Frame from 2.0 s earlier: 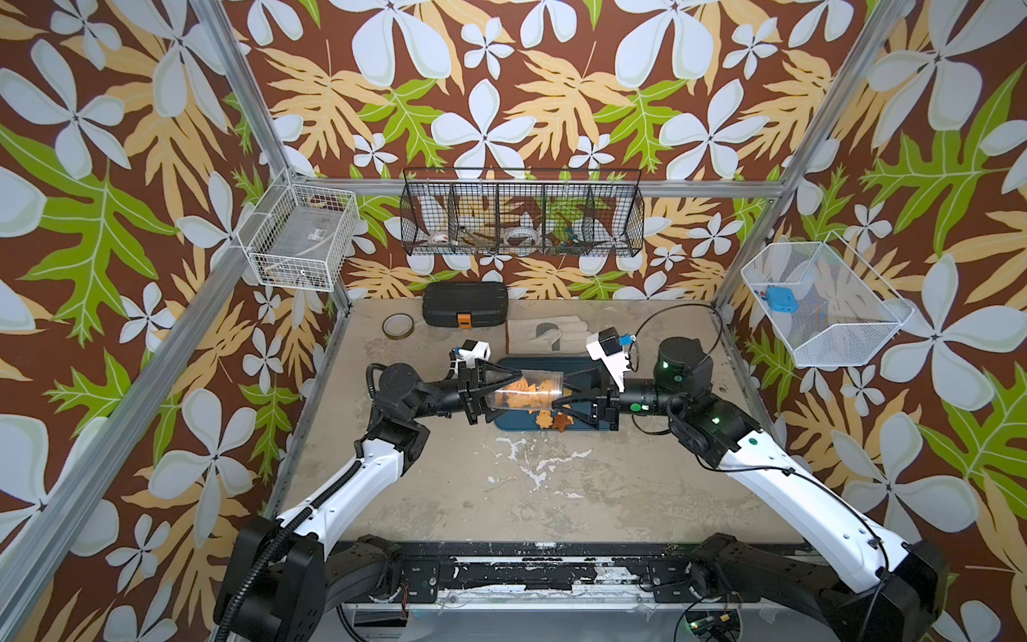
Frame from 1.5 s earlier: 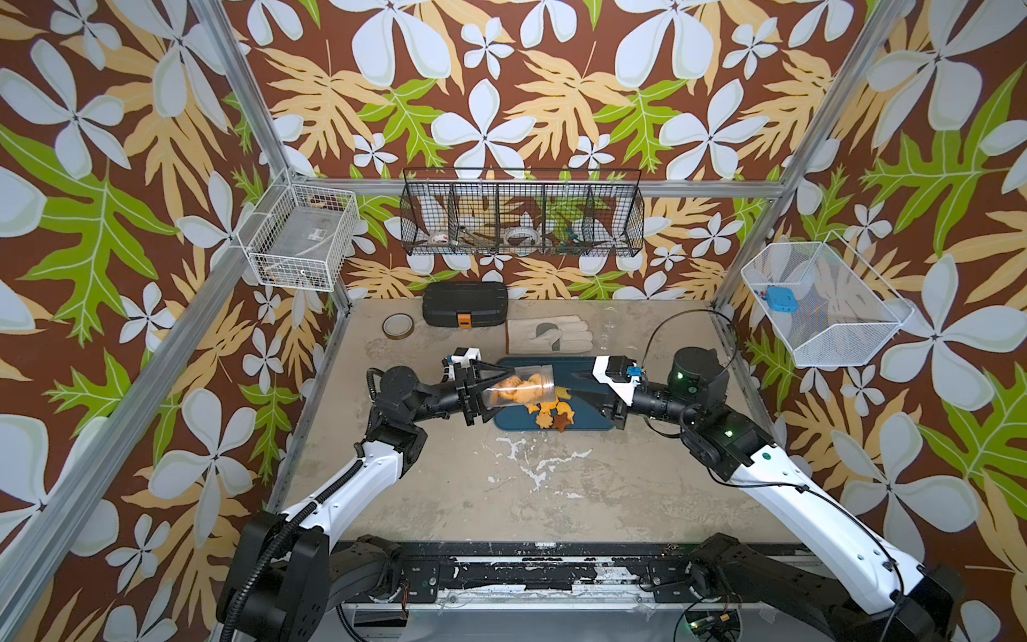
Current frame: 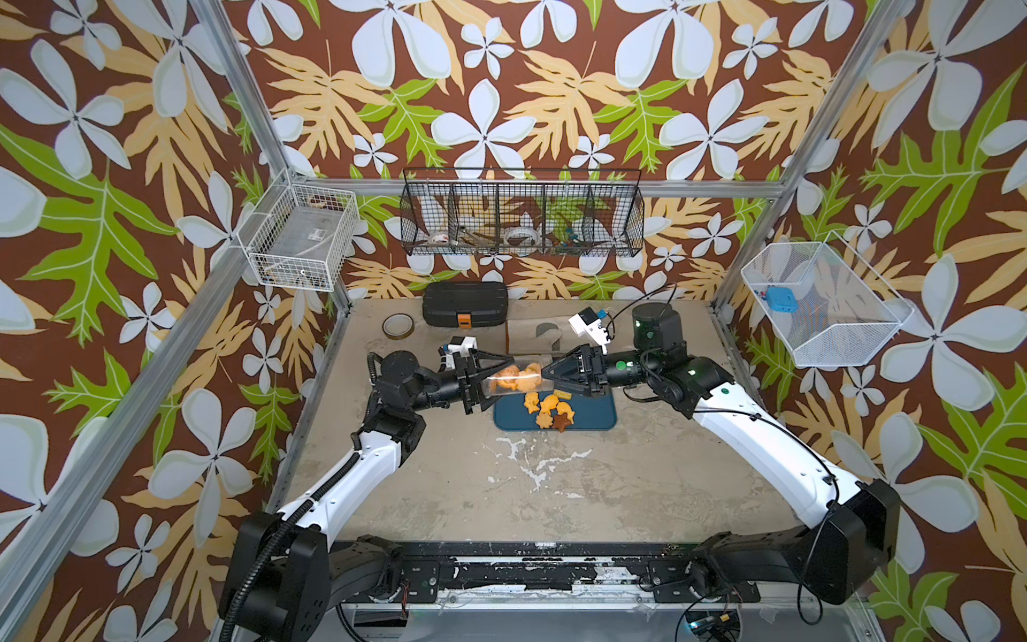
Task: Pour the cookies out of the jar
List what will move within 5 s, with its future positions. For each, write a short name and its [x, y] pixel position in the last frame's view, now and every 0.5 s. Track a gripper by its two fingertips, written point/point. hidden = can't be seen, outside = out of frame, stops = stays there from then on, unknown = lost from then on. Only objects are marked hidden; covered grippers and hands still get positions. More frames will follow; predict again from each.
robot's right gripper: [541, 374]/[549, 385] [545, 372]/[553, 384] [542, 371]/[546, 383] [543, 373]/[545, 380] [548, 362]/[550, 364] [550, 379]/[554, 358] [557, 397]/[562, 367] [579, 376]/[584, 365] [577, 348]/[595, 344] [547, 374]/[555, 384] [540, 376]/[544, 384]

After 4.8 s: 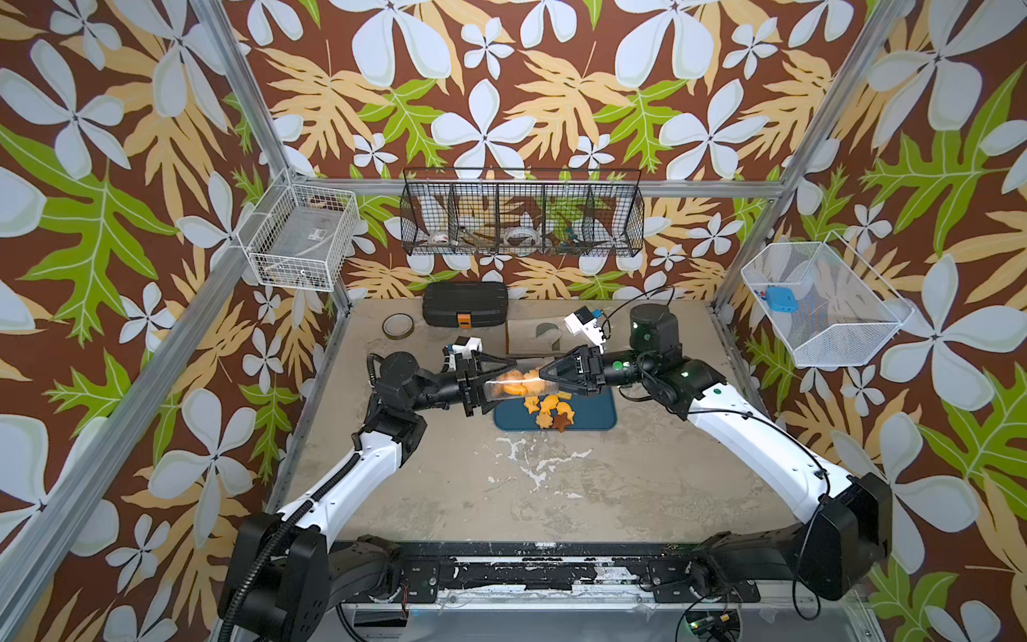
clear round jar lid: [555, 377] [557, 376] [571, 374] [607, 395] [625, 433] [630, 452] stops
robot's right gripper: [540, 374]/[545, 382] [550, 377]/[551, 383] [559, 368]/[560, 369] [602, 402]/[620, 407] [622, 440]/[645, 444] [622, 459]/[648, 463] [616, 461]/[648, 465] [614, 434]/[646, 438] [595, 403]/[618, 407] [587, 393]/[599, 397] [586, 392]/[598, 396]

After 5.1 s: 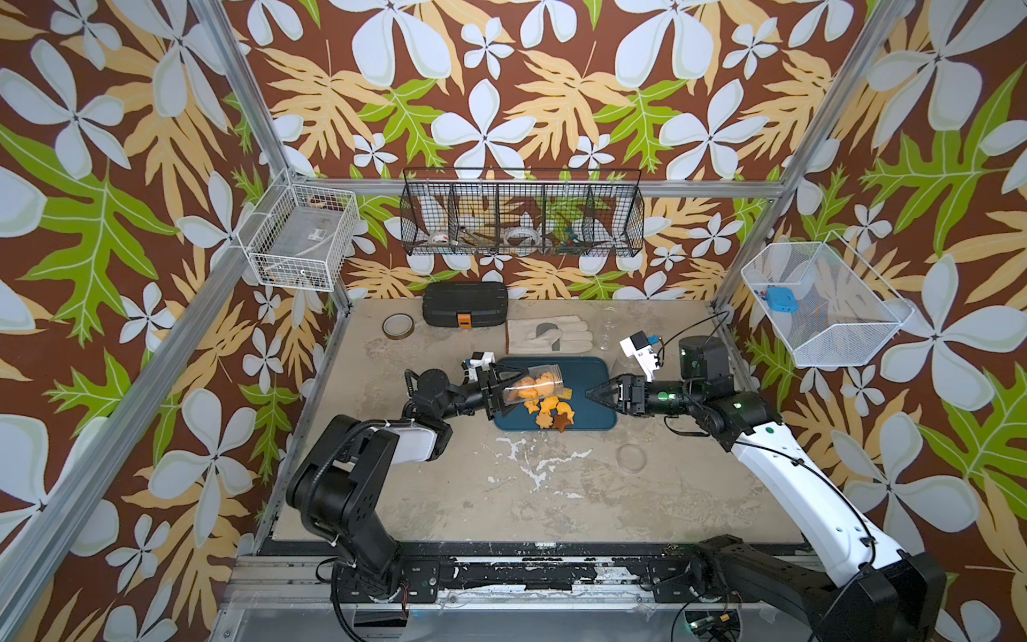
orange and brown cookies: [531, 385] [530, 393] [529, 399] [526, 398] [526, 396] [525, 395] [529, 395] [534, 396] [541, 399] stops
robot's right gripper: [586, 393]/[599, 398] [588, 406]/[603, 412] stops

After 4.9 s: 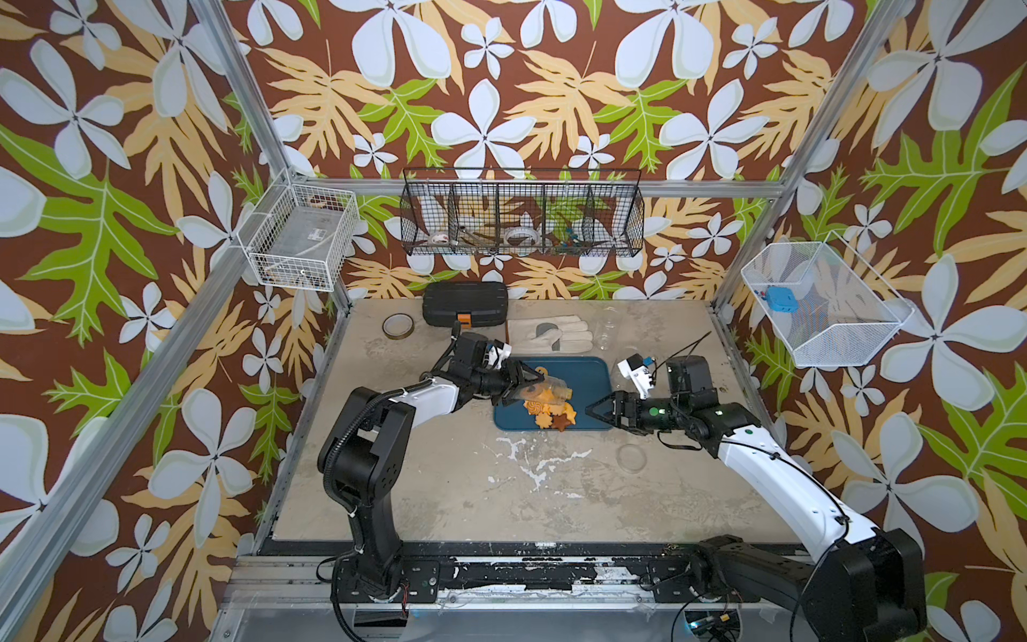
orange and brown cookies: [547, 398] [550, 399] [554, 399] [559, 403] [566, 410] stops
robot's left gripper: [533, 392]/[544, 379] [539, 388]/[552, 377] [545, 392]/[558, 380] [549, 387]/[565, 379] [550, 395]/[565, 385] [537, 382]/[551, 371] [514, 389]/[524, 374] stops
robot's right gripper: [586, 411]/[603, 417] [587, 411]/[603, 418] [587, 412]/[604, 418] [587, 412]/[604, 419] [588, 414]/[605, 420] [587, 405]/[603, 412] [581, 361]/[599, 372] [552, 374]/[564, 386] [535, 384]/[544, 394] [529, 386]/[536, 396] [529, 388]/[535, 396]

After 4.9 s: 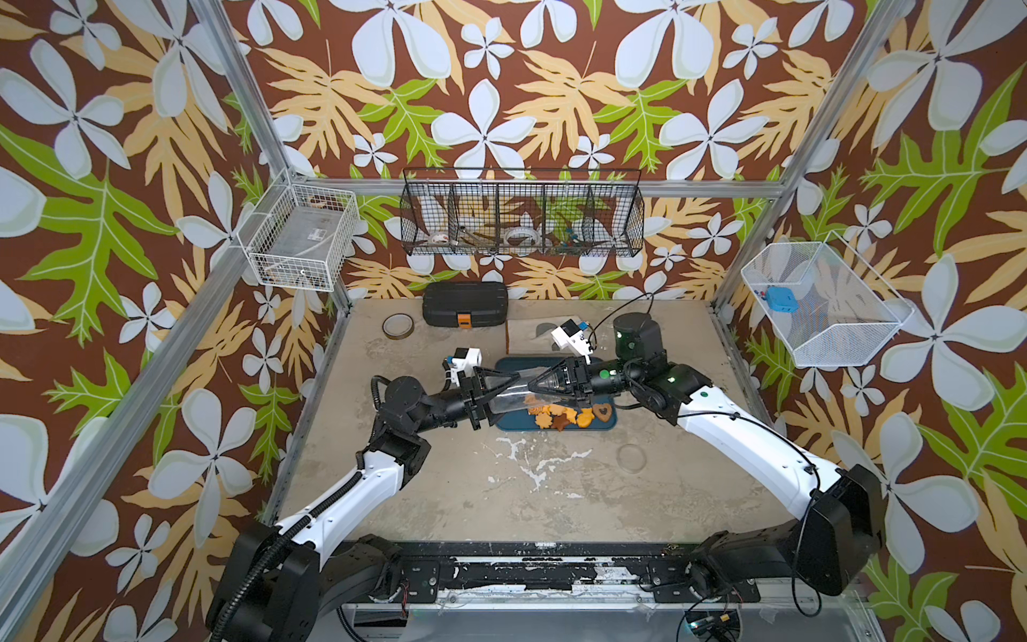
clear plastic jar: [523, 390] [528, 388] [538, 389] [573, 405] [597, 441] [598, 450] stops
robot's left gripper: [522, 395]/[519, 377] [522, 400]/[519, 372] [511, 400]/[512, 369] [482, 414]/[493, 381] [479, 425]/[492, 392] [479, 425]/[492, 393] [479, 426]/[492, 393] [479, 426]/[492, 393] [477, 419]/[492, 386] [447, 379]/[476, 353] [428, 399]/[459, 373]
robot's right gripper: [529, 388]/[535, 396] [529, 389]/[535, 397] [550, 377]/[556, 386] [581, 404]/[595, 411] [585, 452]/[607, 445] [592, 449]/[615, 438] [594, 458]/[620, 445] [592, 458]/[620, 444] [583, 420]/[617, 407] [631, 352]/[663, 361] [654, 362]/[682, 379]

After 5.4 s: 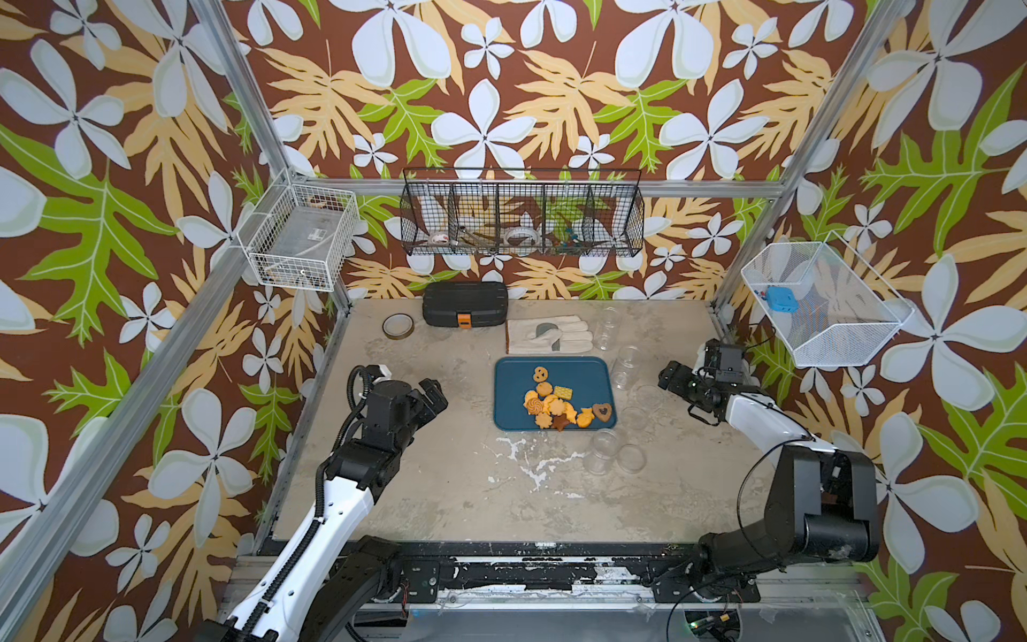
robot's left gripper: [404, 409]/[438, 385] [383, 410]/[421, 389] [378, 415]/[417, 395] [374, 398]/[414, 383] [372, 405]/[413, 392] [369, 397]/[409, 383] [381, 395]/[422, 387] stops
robot's right gripper: [661, 375]/[691, 391] [656, 387]/[691, 392] [659, 395]/[697, 395] [658, 397]/[697, 397] [650, 390]/[691, 386] stops

